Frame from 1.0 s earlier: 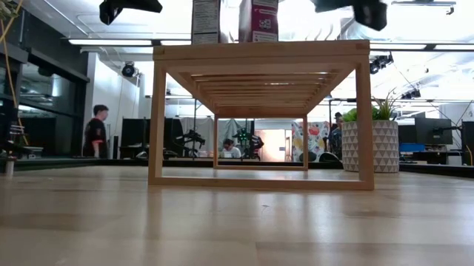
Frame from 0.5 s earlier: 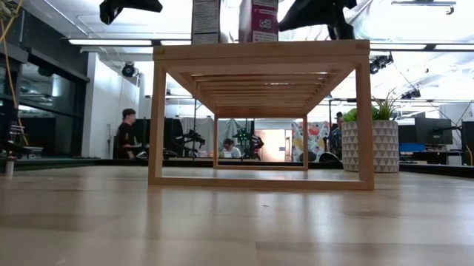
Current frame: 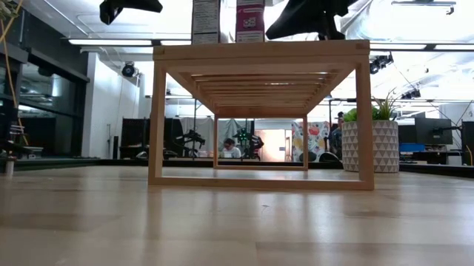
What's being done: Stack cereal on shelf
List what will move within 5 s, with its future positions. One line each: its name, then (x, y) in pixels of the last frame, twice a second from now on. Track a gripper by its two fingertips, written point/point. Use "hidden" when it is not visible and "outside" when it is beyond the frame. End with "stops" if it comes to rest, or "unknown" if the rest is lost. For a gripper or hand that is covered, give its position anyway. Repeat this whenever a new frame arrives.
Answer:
robot's left gripper: (162, 10)/(162, 10) outside outside (127, 16)/(127, 16) (124, 47)/(124, 47) (123, 62)/(123, 62) stops
robot's right gripper: (270, 34)/(270, 34) (299, 10)/(299, 10) (301, 3)/(301, 3) (301, 3)/(301, 3) (304, 8)/(304, 8) (348, 28)/(348, 28) (384, 42)/(384, 42) (381, 56)/(381, 56) stops

